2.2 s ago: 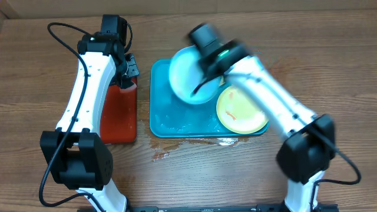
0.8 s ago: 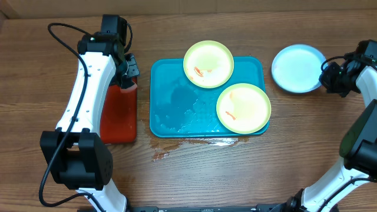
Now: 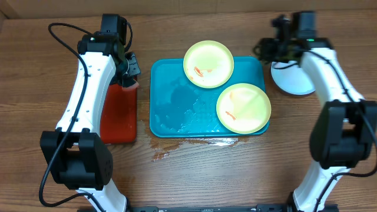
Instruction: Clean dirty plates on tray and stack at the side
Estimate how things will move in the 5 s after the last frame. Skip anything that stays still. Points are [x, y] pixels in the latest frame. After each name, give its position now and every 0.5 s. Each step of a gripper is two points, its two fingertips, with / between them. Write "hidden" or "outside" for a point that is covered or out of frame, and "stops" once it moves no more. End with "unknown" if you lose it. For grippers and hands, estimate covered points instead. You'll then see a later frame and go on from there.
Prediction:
yellow plate: [209, 64] [209, 64] [208, 64] [202, 69] [190, 84] [190, 84] [188, 85] [187, 86] stops
pink and green sponge: [130, 85] [130, 85] [130, 85] [130, 85] [130, 85] [130, 85] [135, 84] [159, 87] [182, 89] [179, 88] [172, 87]
robot's left gripper: [125, 76]/[126, 76] [125, 76]/[126, 76] [125, 76]/[126, 76] [125, 76]/[126, 76] [125, 76]/[126, 76] [125, 76]/[126, 76] [131, 75]/[132, 75] [158, 74]/[158, 74] [182, 78]/[182, 78] [181, 85]/[181, 85] [165, 81]/[165, 81]
robot's right gripper: [251, 51]/[262, 51] [229, 61]/[243, 58] [227, 63]/[236, 61] [222, 79]/[225, 78] [202, 77]/[214, 73] [203, 76]/[214, 69] [210, 78]/[210, 78] [212, 90]/[212, 90] [210, 88]/[210, 88] stops

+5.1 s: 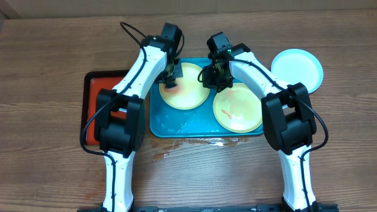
yellow plate: [184, 86] [184, 86] [184, 86] [190, 86] [193, 78] [189, 68] [193, 69] [234, 60] [283, 48] [296, 67] [297, 72]
pink and green sponge: [171, 87] [181, 87] [170, 90] [150, 72] [116, 75] [106, 78] stops
robot's left gripper: [170, 79]/[170, 79] [186, 86]/[187, 86] [161, 84]/[162, 84] [149, 65]/[149, 65] [105, 69]/[105, 69] [99, 71]/[100, 71] stops
robot's right gripper: [209, 87]/[209, 87] [209, 86]/[209, 86] [209, 86]/[209, 86] [214, 87]/[214, 87] [209, 65]/[209, 65] [193, 57]/[193, 57] [199, 59]/[199, 59] [247, 53]/[247, 53] [310, 58]/[310, 58] [319, 79]/[319, 79] [314, 81]/[321, 87]

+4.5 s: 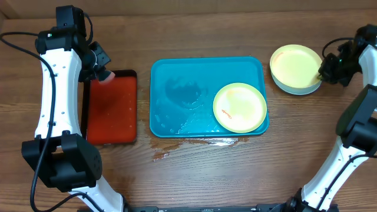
yellow plate: [240, 108] [240, 108] [240, 108] [240, 108] [239, 108] [229, 104] [210, 99] [200, 99] [196, 94] [185, 88] [184, 87]
pink and green sponge: [106, 78] [106, 78] [106, 78] [106, 78] [106, 78] [106, 78] [108, 77] [115, 77] [129, 77] [162, 84] [182, 92]
robot's left gripper: [99, 70]/[100, 70] [99, 70]/[100, 70] [99, 70]/[99, 70] [99, 70]/[99, 70] [99, 70]/[99, 70] [99, 70]/[99, 70] [100, 70]/[100, 70] [109, 68]/[109, 68] [123, 69]/[123, 69] [163, 78]/[163, 78] [183, 79]/[183, 79]
robot's right gripper: [319, 79]/[319, 79] [314, 81]/[321, 87] [278, 74]/[288, 76] [241, 89]/[254, 83] [250, 97]/[262, 92] [250, 101]/[255, 100] [223, 92]/[226, 92] [224, 99]/[230, 99] [220, 94]/[220, 94] [208, 90]/[208, 90] [208, 90]/[208, 90]

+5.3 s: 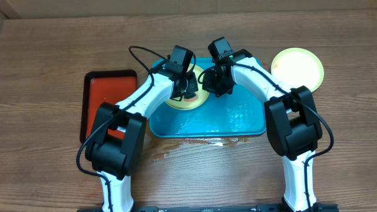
pink and green sponge: [190, 96] [180, 92] [182, 84] [189, 90] [176, 89] [180, 87] [185, 89] [189, 89] [193, 90] [165, 88] [148, 77]
robot's left gripper: [188, 87]/[188, 87] [168, 88]/[168, 88] [184, 74]/[184, 74] [187, 83]/[190, 82] [170, 80]/[171, 80] [182, 81]/[182, 81] [173, 85]/[173, 85] [179, 76]/[179, 76] [192, 83]/[192, 83] [159, 79]/[160, 79] [141, 69]/[141, 69]

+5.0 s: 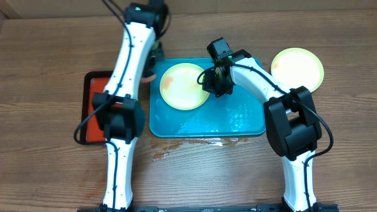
yellow plate: [185, 86] [185, 86] [185, 86] [185, 86] [185, 86] [188, 80] [194, 69] [199, 58] [199, 64] [256, 48] [306, 61]
pink and green sponge: [148, 77] [107, 83] [107, 94] [112, 107] [109, 103] stops
robot's left gripper: [141, 69]/[141, 69] [103, 78]/[103, 78] [103, 90]/[103, 90] [98, 104]/[115, 97] [90, 92]/[112, 83] [71, 65]/[99, 50] [65, 62]/[93, 45] stops
robot's right gripper: [210, 91]/[210, 91] [210, 91]/[210, 91] [210, 90]/[210, 90] [210, 90]/[210, 90] [210, 90]/[210, 90] [214, 84]/[214, 84] [209, 58]/[209, 58] [207, 48]/[207, 48] [215, 56]/[215, 56] [286, 49]/[286, 49] [328, 76]/[328, 76]

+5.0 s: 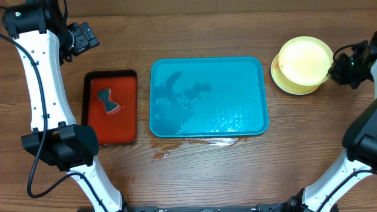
yellow plate: [306, 61] [298, 71] stops
robot's right gripper: [328, 76]/[328, 76] [312, 70]/[333, 85] [312, 68]/[334, 84] [274, 100]/[302, 104] [269, 113]/[297, 116] [262, 115]/[290, 113] [254, 131]/[282, 118] [263, 123]/[294, 114] [271, 120]/[303, 117] stops

